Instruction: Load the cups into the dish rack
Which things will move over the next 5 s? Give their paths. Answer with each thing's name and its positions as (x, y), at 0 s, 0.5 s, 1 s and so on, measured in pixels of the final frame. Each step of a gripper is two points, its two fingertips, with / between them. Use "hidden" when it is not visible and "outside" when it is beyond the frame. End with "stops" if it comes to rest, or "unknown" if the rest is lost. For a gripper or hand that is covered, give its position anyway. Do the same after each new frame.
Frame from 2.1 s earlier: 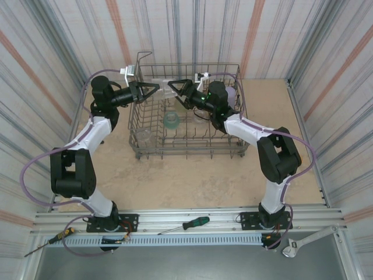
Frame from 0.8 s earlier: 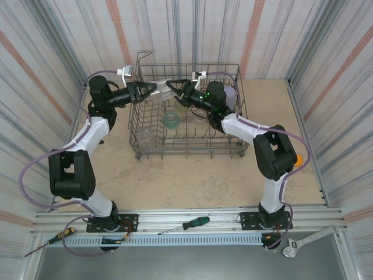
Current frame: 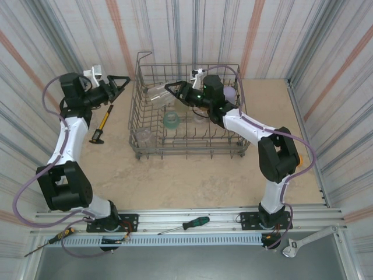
clear plastic cup: (161, 95) (156, 97) (151, 101) (149, 106) (149, 111) (148, 116) (147, 119) (145, 121) stops
robot's left gripper: (124, 88)/(129, 80) (115, 93)/(121, 82) (111, 96)/(119, 85) (106, 96)/(114, 84) (104, 94)/(112, 83) (104, 94)/(111, 82) (103, 94)/(110, 82) (100, 94)/(106, 81) (98, 93)/(104, 80) (98, 93)/(103, 80) (95, 96)/(101, 82)
robot's right gripper: (166, 87)/(172, 92) (153, 93)/(164, 93) (148, 95)/(161, 91) (144, 101)/(157, 95) (142, 108)/(154, 101) (142, 114)/(153, 107) (141, 118)/(152, 111) (140, 118)/(151, 111) (137, 120)/(152, 110) (137, 118)/(154, 107) (141, 113)/(159, 102)

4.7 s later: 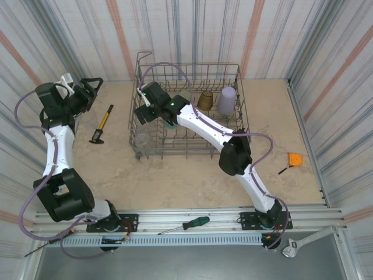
robot's left gripper: (96, 94)/(101, 80) (95, 99)/(100, 84) (93, 106)/(100, 90) (87, 110)/(98, 95) (83, 110)/(98, 98) (88, 104)/(105, 96) (90, 108)/(103, 103) (91, 113)/(101, 110) (92, 117)/(95, 116) (93, 117)/(94, 117) (93, 109)/(94, 108)
robot's right gripper: (138, 115)/(155, 105) (143, 112)/(162, 102) (153, 119)/(172, 110) (169, 125)/(188, 117) (187, 129)/(206, 123) (192, 131)/(211, 126) (191, 132)/(210, 127) (190, 131)/(209, 127) (192, 129)/(210, 125) (192, 128)/(211, 125) (189, 130)/(208, 126)

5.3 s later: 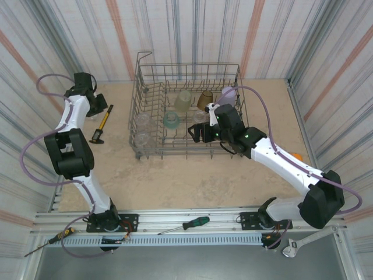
clear plastic cup: (93, 113) (100, 102) (105, 95) (108, 80) (123, 79) (137, 80) (148, 83) (159, 88) (163, 89) stops
robot's left gripper: (99, 109)/(100, 109) (103, 98)/(104, 98) (109, 94)/(110, 94) (108, 79)/(109, 78) (124, 77)/(124, 77) (133, 77)/(134, 77) (148, 81)/(148, 81) (155, 85)/(155, 85) (159, 86)/(159, 86) stops
robot's right gripper: (189, 130)/(208, 126) (187, 128)/(206, 125) (186, 128)/(206, 125) (187, 125)/(207, 123) (182, 121)/(202, 119) (179, 102)/(194, 106) (169, 97)/(180, 104) (165, 92)/(174, 98) (166, 85)/(173, 92) stops

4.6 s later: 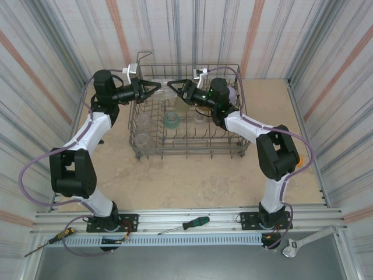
clear plastic cup: (165, 89) (164, 89) (162, 89) (159, 91) (157, 89) (154, 87) (152, 90) (150, 93) (149, 97) (150, 103) (149, 104)
robot's left gripper: (160, 86)/(160, 86) (160, 85)/(160, 85) (159, 85)/(159, 84) (148, 86)/(148, 80) (134, 83)/(135, 76) (116, 86)/(117, 73) (112, 88)/(115, 75) stops
robot's right gripper: (168, 84)/(174, 90) (170, 84)/(172, 89) (170, 84)/(172, 89) (168, 89)/(172, 93) (164, 84)/(169, 88) (160, 81)/(167, 83) (151, 84)/(161, 84) (148, 90)/(159, 88) (148, 94)/(160, 91) (149, 102)/(161, 99) (146, 101)/(158, 98)

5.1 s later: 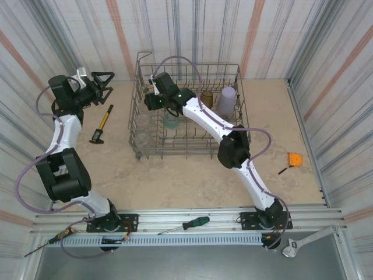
robot's left gripper: (112, 88)/(113, 75) (112, 88)/(113, 75) (112, 88)/(113, 75) (112, 88)/(113, 75) (112, 91)/(114, 78) (107, 96)/(113, 83) (99, 102)/(111, 90) (101, 106)/(120, 101) (100, 124)/(119, 118) (100, 131)/(120, 126) (106, 133)/(126, 130)
robot's right gripper: (146, 102)/(158, 99) (145, 107)/(157, 103) (144, 109)/(156, 104) (137, 106)/(153, 101) (143, 96)/(161, 92) (162, 77)/(183, 73) (200, 83)/(222, 81) (252, 89)/(275, 94) (278, 108)/(300, 117) (276, 123)/(297, 132) (272, 126)/(292, 135)

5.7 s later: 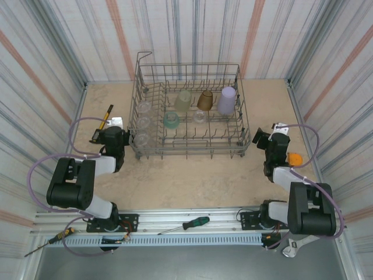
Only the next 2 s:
robot's right gripper: (259, 129)/(279, 134) (256, 128)/(275, 133) (253, 128)/(272, 132) stops

